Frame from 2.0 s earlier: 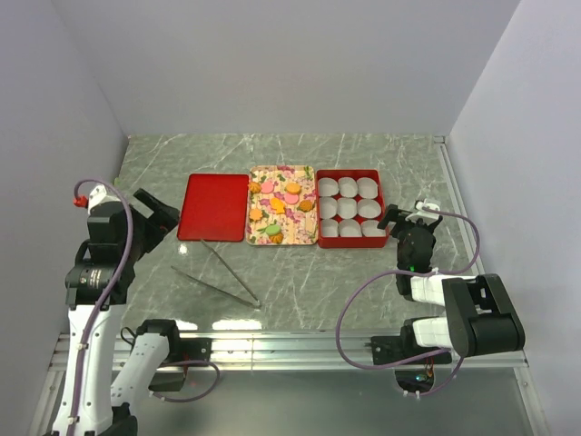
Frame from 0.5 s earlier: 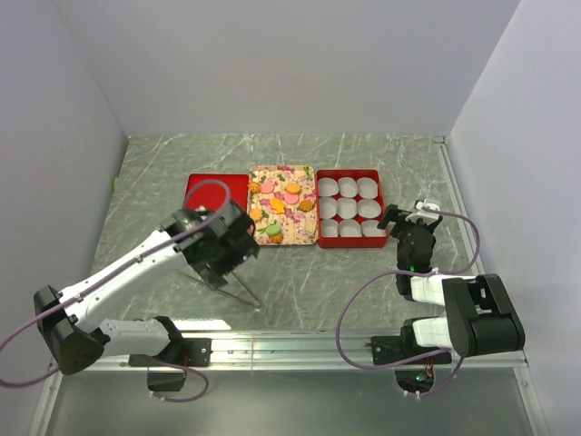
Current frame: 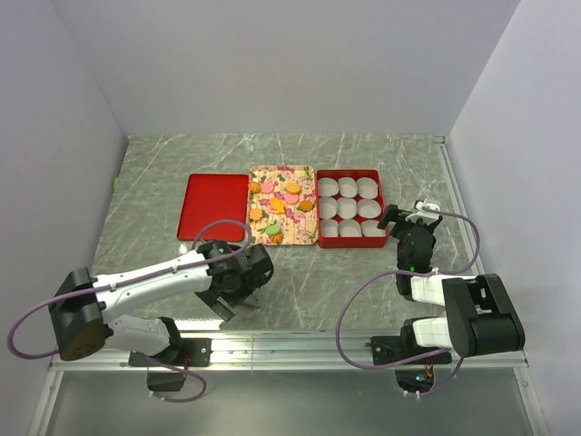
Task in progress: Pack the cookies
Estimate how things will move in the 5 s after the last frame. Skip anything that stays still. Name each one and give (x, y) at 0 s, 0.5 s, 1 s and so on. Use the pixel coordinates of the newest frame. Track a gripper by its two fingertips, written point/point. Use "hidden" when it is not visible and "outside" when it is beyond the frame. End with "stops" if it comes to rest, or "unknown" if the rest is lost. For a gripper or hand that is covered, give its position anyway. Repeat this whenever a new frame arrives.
metal tongs: (221, 277) (221, 276) (221, 275) (219, 269) (217, 248) (228, 227) (246, 213) (263, 199) (273, 196) (274, 200) (274, 206)
robot's left gripper: (233, 313)/(256, 287) (233, 306)/(253, 282) (223, 305)/(244, 282) (223, 297)/(237, 284) (223, 272)/(237, 263) (238, 251)/(253, 246) (281, 220)/(297, 220) (261, 214)/(275, 214) (265, 217)/(279, 218) (268, 219)/(283, 219) (268, 222)/(282, 221)

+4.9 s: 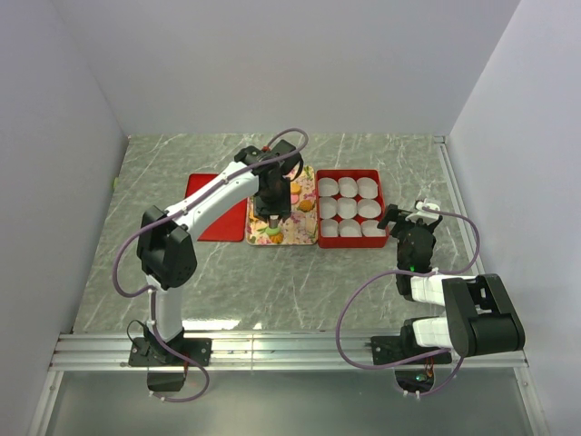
metal tongs: (274, 205) (273, 210) (271, 209) (271, 192) (275, 183) (297, 180) (313, 184) (320, 187) (321, 187) (316, 185) (281, 163)
orange fish-shaped cookie: hidden hidden hidden hidden hidden hidden hidden (328, 175) (328, 177) (328, 187) (328, 186)
robot's left gripper: (268, 222)/(283, 221) (266, 222)/(277, 222) (262, 223)/(273, 222) (263, 212)/(274, 212) (269, 204)/(279, 204) (297, 196)/(308, 196) (311, 194)/(322, 194) (313, 196)/(323, 196) (311, 194)/(323, 194) (311, 195)/(323, 195) (272, 173)/(287, 171)
robot's right gripper: (389, 206)/(419, 213) (390, 205)/(419, 212) (389, 205)/(418, 212) (384, 182)/(416, 185) (405, 173)/(434, 182) (382, 222)/(405, 235) (388, 230)/(413, 242) (385, 231)/(411, 243) (383, 233)/(408, 244) stops

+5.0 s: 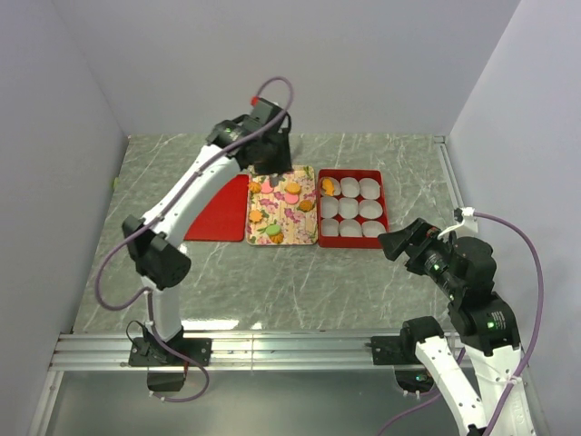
metal tongs: (281, 162) (282, 177) (287, 188) (288, 195) (298, 177) (339, 192) (347, 188) (343, 192) (340, 195) (339, 192) (285, 176)
round orange sandwich cookie: (293, 188) (293, 188) hidden hidden hidden (350, 180) (358, 175) (353, 179) (346, 190) stops
robot's left gripper: (276, 174)/(291, 172) (268, 192)/(286, 192) (274, 200)/(291, 200) (279, 205)/(289, 206) (288, 184)/(298, 184) (328, 198)/(338, 200) (336, 197)/(346, 198) (333, 200)/(343, 201) (327, 201)/(340, 202) (325, 197)/(339, 197) (276, 183)/(291, 182)
robot's right gripper: (380, 235)/(405, 247) (378, 235)/(403, 247) (378, 237)/(403, 249) (378, 237)/(404, 249) (378, 237)/(404, 249) (378, 240)/(404, 252) (384, 250)/(411, 262) stops

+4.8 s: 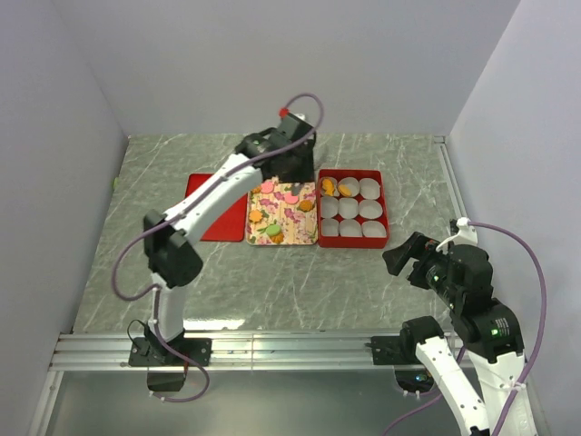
metal tongs: (304, 170) (257, 185) (258, 185) (259, 185) (260, 186) (258, 191) (255, 195) (255, 186) (286, 179) (333, 186) (360, 191)
orange swirl cookie: (255, 187) hidden hidden hidden hidden hidden hidden hidden hidden (344, 169) (373, 176)
robot's left gripper: (298, 181)/(313, 181) (246, 202)/(261, 201) (240, 205)/(255, 204) (245, 200)/(260, 199) (250, 200)/(265, 198) (248, 201)/(260, 200) (245, 208)/(255, 207) (247, 196)/(255, 195) (269, 190)/(276, 190) (341, 193)/(348, 193) (354, 202)/(360, 202)

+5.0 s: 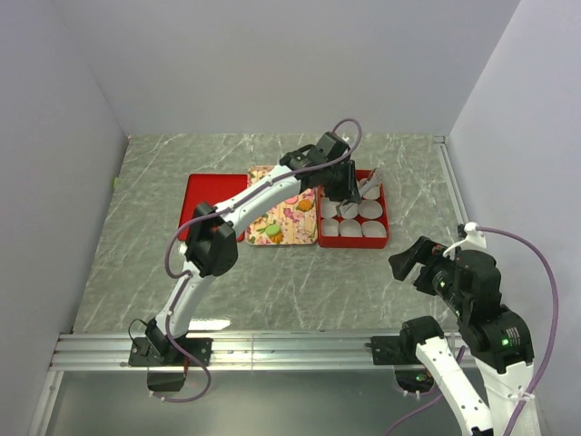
metal tongs: (360, 191) (359, 188) (357, 193) (350, 183) (295, 182) (271, 190) (277, 199) (283, 205) (284, 211) (289, 195) (322, 193)
orange swirl cookie: (373, 176) (371, 173) (370, 190) (366, 188) stops
round pink cookie: (290, 197) (290, 197) (290, 197) (290, 197) (290, 197) (290, 197) (290, 197) hidden hidden hidden (358, 189)
robot's left gripper: (354, 202)/(360, 202) (353, 198)/(359, 197) (348, 202)/(357, 201) (340, 192)/(349, 190) (292, 163)/(302, 161) (253, 216)/(266, 216) (265, 212)/(280, 215) (266, 216)/(282, 219) (272, 218)/(283, 220) (276, 203)/(285, 205) (306, 205)/(316, 207)

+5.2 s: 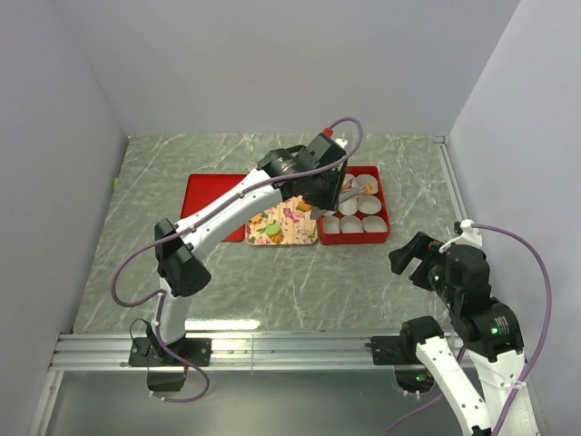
metal tongs: (341, 199) (353, 205) (356, 210) (358, 205) (350, 198) (291, 181) (286, 203) (289, 208) (292, 214) (296, 198) (315, 189)
round pink cookie: (358, 189) (368, 197) (370, 204) stops
orange leaf-shaped cookie: (304, 204) (304, 204) hidden (304, 204) (304, 204) (304, 204) (304, 204) hidden hidden hidden (330, 176)
robot's left gripper: (326, 205)/(336, 208) (345, 213)/(354, 214) (345, 219)/(354, 221) (345, 211)/(358, 213) (341, 203)/(355, 206) (271, 191)/(287, 194) (265, 219)/(282, 224) (275, 217)/(292, 223) (276, 218)/(288, 223) (276, 211)/(285, 215) (298, 195)/(307, 198)

